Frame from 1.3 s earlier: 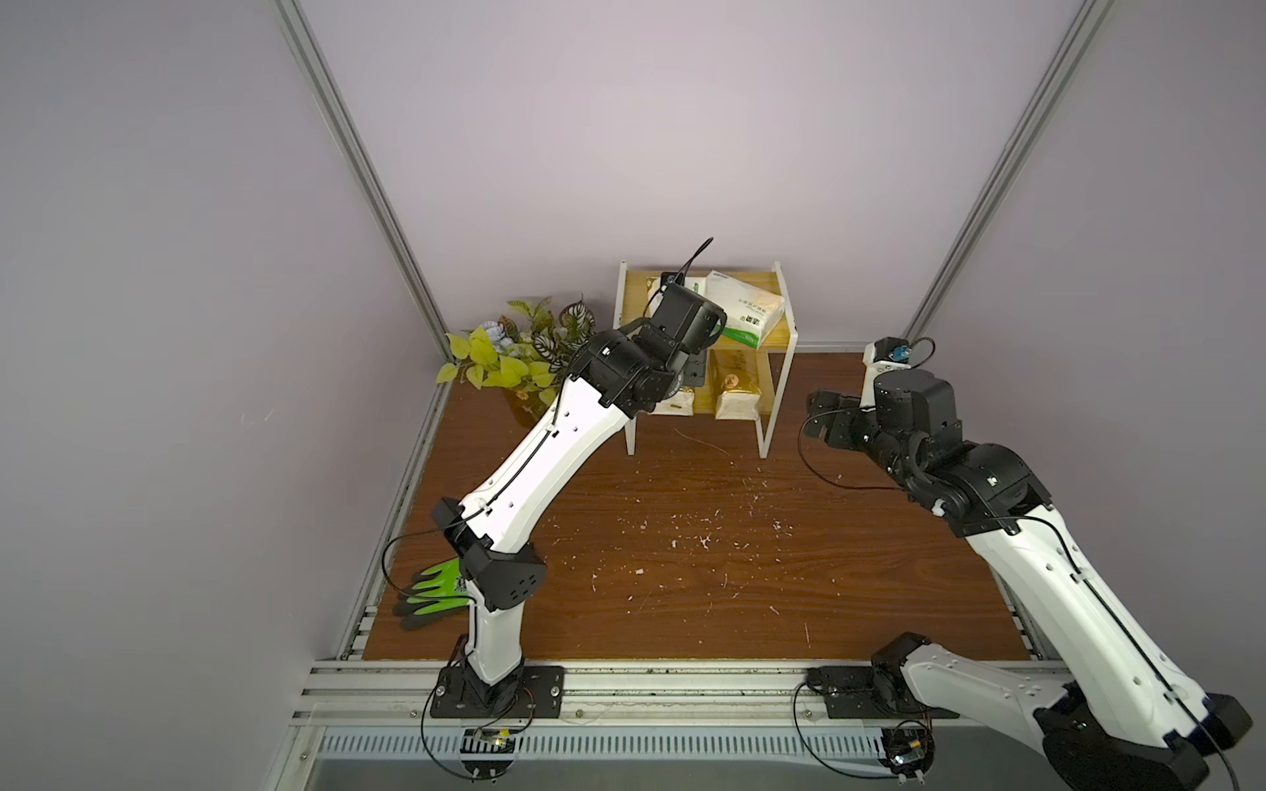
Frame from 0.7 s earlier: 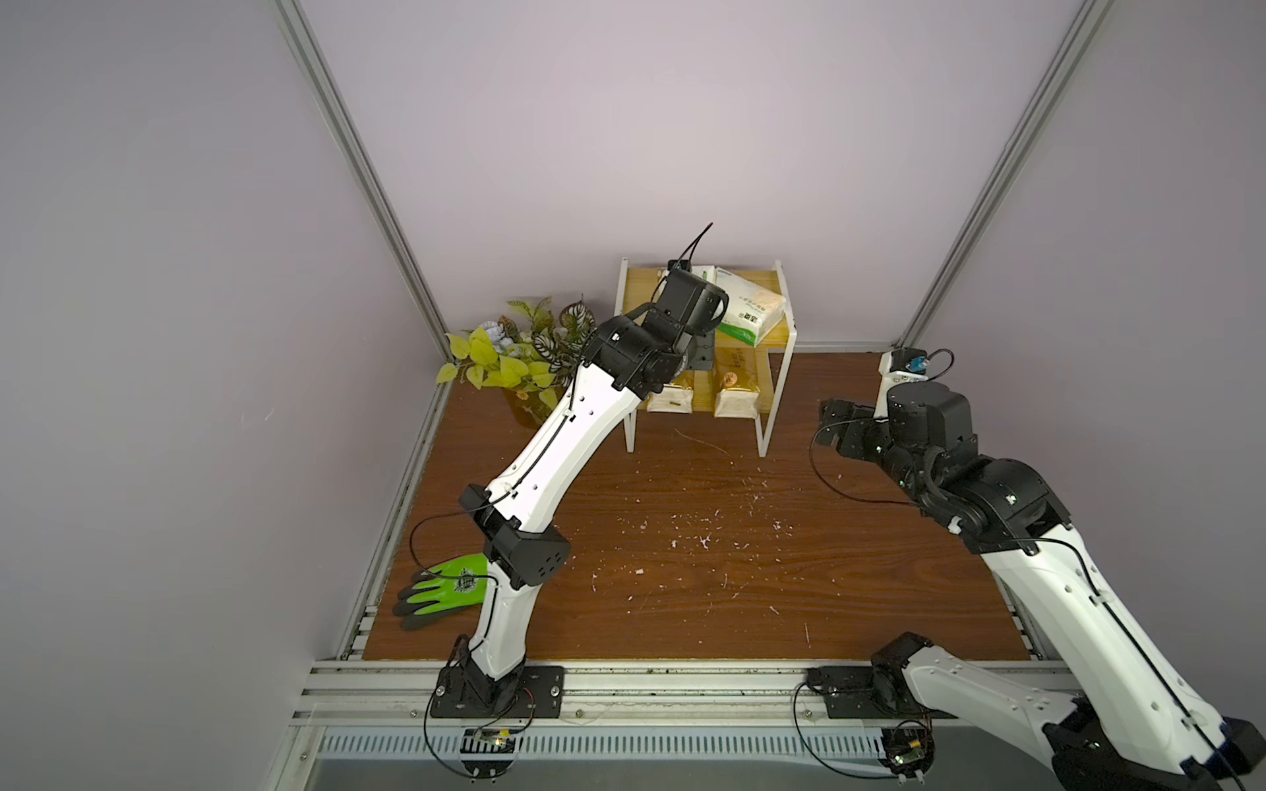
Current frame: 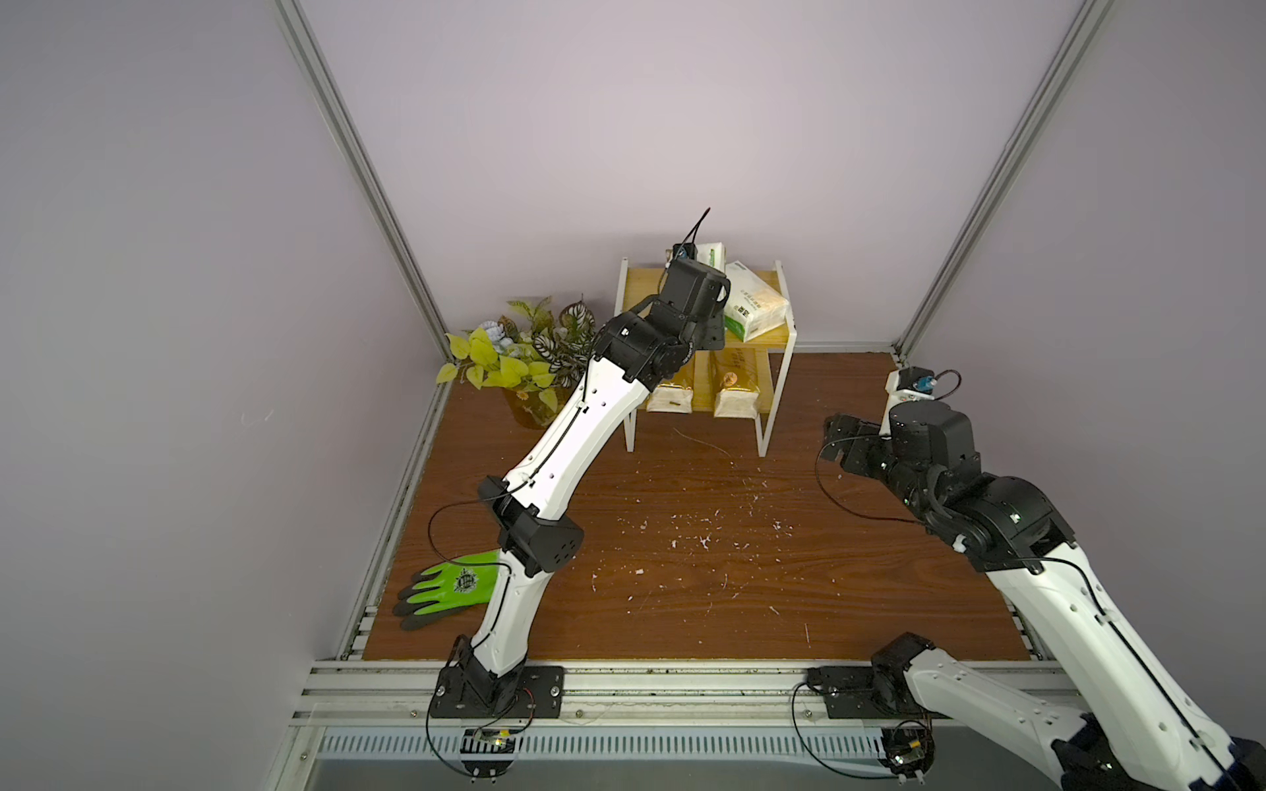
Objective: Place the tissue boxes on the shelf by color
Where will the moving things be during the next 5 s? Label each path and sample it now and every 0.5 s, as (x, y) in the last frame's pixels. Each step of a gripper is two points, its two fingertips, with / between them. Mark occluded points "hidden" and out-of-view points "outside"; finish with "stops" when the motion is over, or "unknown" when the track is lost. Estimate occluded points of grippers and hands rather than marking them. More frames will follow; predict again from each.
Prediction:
white tissue pack: (700, 275) (677, 272) (678, 281) (673, 293) stops
robot's left gripper: (691, 316)/(714, 315) (674, 316)/(698, 315) (658, 315)/(694, 315) (643, 312)/(689, 310) (647, 317)/(700, 316) (641, 336)/(695, 338) (628, 379)/(683, 381) (509, 466)/(559, 459) (475, 470)/(521, 458) (486, 465)/(533, 455) (484, 464)/(532, 454)
robot's right gripper: (828, 420)/(886, 434) (820, 437)/(877, 450) (814, 439)/(870, 450) (821, 448)/(877, 462) (822, 449)/(878, 464) (816, 447)/(871, 459) (812, 445)/(867, 456) (829, 487)/(881, 498) (851, 473)/(900, 485) (850, 459)/(901, 470) (839, 447)/(890, 451)

